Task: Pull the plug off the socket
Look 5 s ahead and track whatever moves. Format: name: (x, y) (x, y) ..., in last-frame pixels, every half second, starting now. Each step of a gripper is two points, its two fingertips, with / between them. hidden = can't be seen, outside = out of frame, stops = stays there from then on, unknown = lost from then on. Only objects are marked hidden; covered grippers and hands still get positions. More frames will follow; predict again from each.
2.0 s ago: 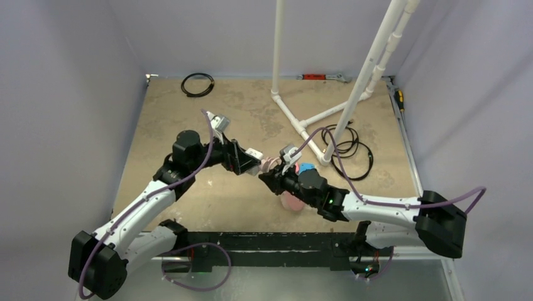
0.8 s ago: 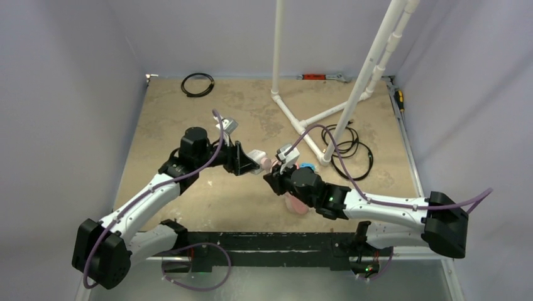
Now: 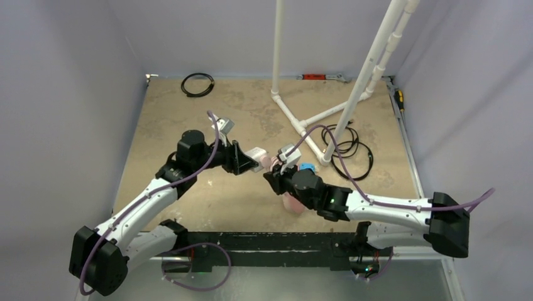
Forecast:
white cube socket: (257, 159) (258, 157) (258, 156) (251, 166) (256, 157) (254, 157) (252, 163) (256, 166) (257, 165) (255, 164) (256, 170)
round pink power strip with cord and plug: (287, 190) (286, 189) (284, 188) (273, 192) (274, 181) (275, 179) (274, 184) (278, 186) (278, 185) (273, 184) (274, 190)
robot's left gripper: (248, 156)/(257, 162) (248, 160)/(255, 163) (248, 154)/(257, 161) (238, 154)/(242, 155) (231, 145)/(240, 150) (243, 148)/(256, 169) (247, 152)/(259, 172) (254, 160)/(262, 175) (256, 156)/(265, 171) (254, 159)/(262, 172) (254, 164)/(262, 178)
robot's right gripper: (264, 173)/(267, 172) (264, 176)/(267, 174) (266, 171)/(269, 170) (257, 182)/(260, 180) (262, 168)/(265, 167) (262, 166)/(264, 164) (260, 174)/(261, 172) (263, 174)/(264, 173) (267, 170)/(269, 168) (265, 171)/(267, 169) (262, 169)/(273, 161)

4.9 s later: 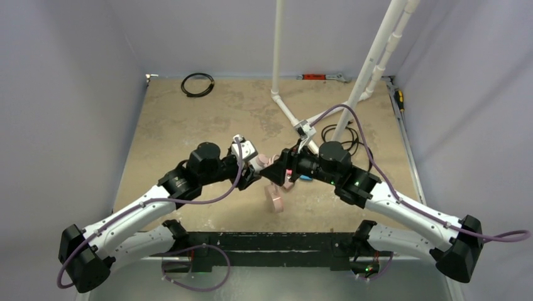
white cube socket: (254, 166) (261, 179) (261, 179) (262, 179) (262, 180) (265, 180) (268, 180) (273, 180) (281, 180) (282, 177) (284, 174)
round pink power strip with cord and plug: (272, 186) (277, 198) (277, 198) (277, 198) (277, 199) (279, 199) (280, 199) (285, 202) (290, 205) (294, 204) (297, 200)
robot's left gripper: (253, 162)/(261, 175) (257, 173)/(264, 188) (257, 173)/(264, 188) (257, 173)/(264, 188) (257, 174)/(264, 189) (257, 178)/(264, 193) (258, 175)/(266, 190) (267, 176)/(274, 192) (274, 178)/(280, 193) (275, 171)/(281, 186) (277, 171)/(283, 187)
robot's right gripper: (261, 170)/(273, 161) (273, 155)/(283, 150) (264, 172)/(273, 164) (264, 177)/(270, 170) (263, 176)/(267, 172) (264, 179)/(268, 175) (266, 177)/(270, 174) (275, 176)/(281, 173) (283, 175)/(288, 173) (286, 171)/(291, 168) (287, 168)/(293, 166)

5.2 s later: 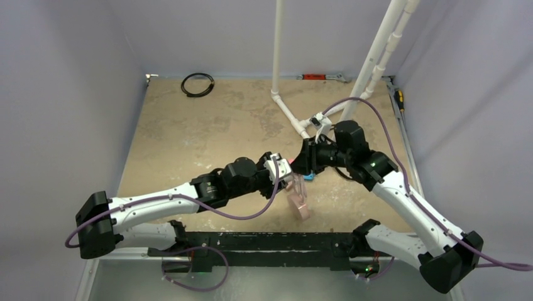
white cube socket: (284, 173) (286, 173) (273, 178) (265, 180) (261, 181) (261, 181) (262, 181) (263, 181) (266, 179) (271, 178) (273, 176)
round pink power strip with cord and plug: (298, 197) (301, 196) (307, 212) (291, 209) (284, 207) (284, 207) (284, 207) (284, 208) (284, 203) (287, 203) (292, 202)
robot's left gripper: (278, 168)/(285, 184) (280, 166)/(288, 182) (260, 178)/(266, 193) (256, 174)/(262, 190) (258, 177)/(263, 193) (257, 176)/(263, 192) (257, 176)/(263, 192) (259, 176)/(265, 192) (260, 170)/(267, 186) (268, 172)/(274, 188) (270, 167)/(277, 183)
robot's right gripper: (289, 165)/(295, 163) (292, 161)/(299, 159) (297, 146)/(298, 146) (281, 173)/(287, 163) (268, 181)/(274, 170) (265, 182)/(270, 174) (265, 181)/(268, 176) (267, 179)/(271, 174) (271, 175)/(275, 170) (276, 174)/(281, 170) (281, 170)/(286, 166)

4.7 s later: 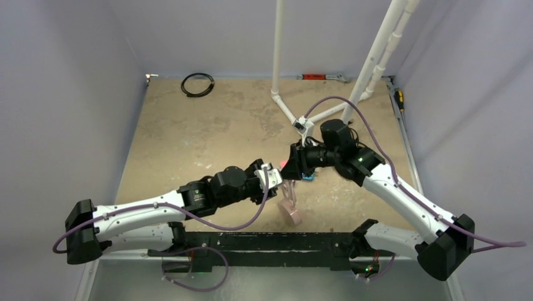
white cube socket: (274, 178) (275, 175) (280, 175) (277, 179) (268, 186) (257, 186) (258, 186) (258, 187) (259, 187) (262, 186) (266, 187)
round pink power strip with cord and plug: (289, 203) (295, 200) (299, 198) (299, 204) (297, 215) (281, 209) (281, 209) (282, 210) (283, 210) (283, 208) (287, 198)
robot's left gripper: (270, 172)/(276, 189) (271, 167)/(278, 183) (277, 167)/(284, 184) (276, 165)/(284, 181) (254, 178)/(260, 194) (251, 176)/(257, 192) (253, 177)/(259, 193) (253, 177)/(259, 194) (252, 178)/(258, 194) (252, 175)/(259, 191) (262, 173)/(269, 189)
robot's right gripper: (279, 173)/(284, 169) (283, 169)/(288, 166) (290, 166)/(295, 163) (292, 163)/(297, 160) (293, 158)/(298, 151) (275, 182)/(279, 171) (265, 180)/(271, 170) (260, 185)/(264, 177) (262, 185)/(264, 180) (265, 181)/(268, 176) (277, 175)/(282, 170)

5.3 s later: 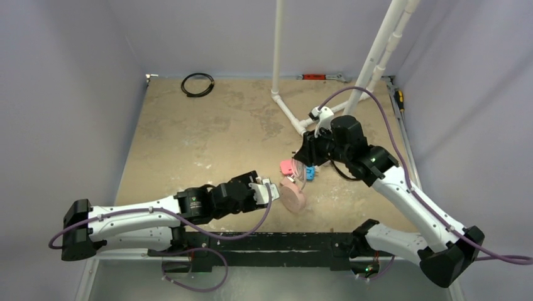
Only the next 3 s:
white cube socket: (269, 191) (252, 160) (230, 148) (231, 149) (232, 149) (235, 147) (238, 144)
round pink power strip with cord and plug: (293, 188) (294, 187) (292, 203) stops
small dusty-pink charger: (287, 183) (287, 183) (287, 183) (279, 189) stops
robot's left gripper: (254, 177)/(260, 193) (237, 159)/(247, 172) (223, 151)/(235, 157) (220, 159)/(233, 164) (220, 159)/(235, 164) (216, 155)/(238, 162) (186, 120)/(215, 123)
robot's right gripper: (296, 155)/(303, 151) (292, 155)/(299, 152) (293, 159)/(300, 157) (290, 160)/(305, 155) (287, 154)/(307, 147) (291, 152)/(312, 143) (310, 143)/(334, 134)

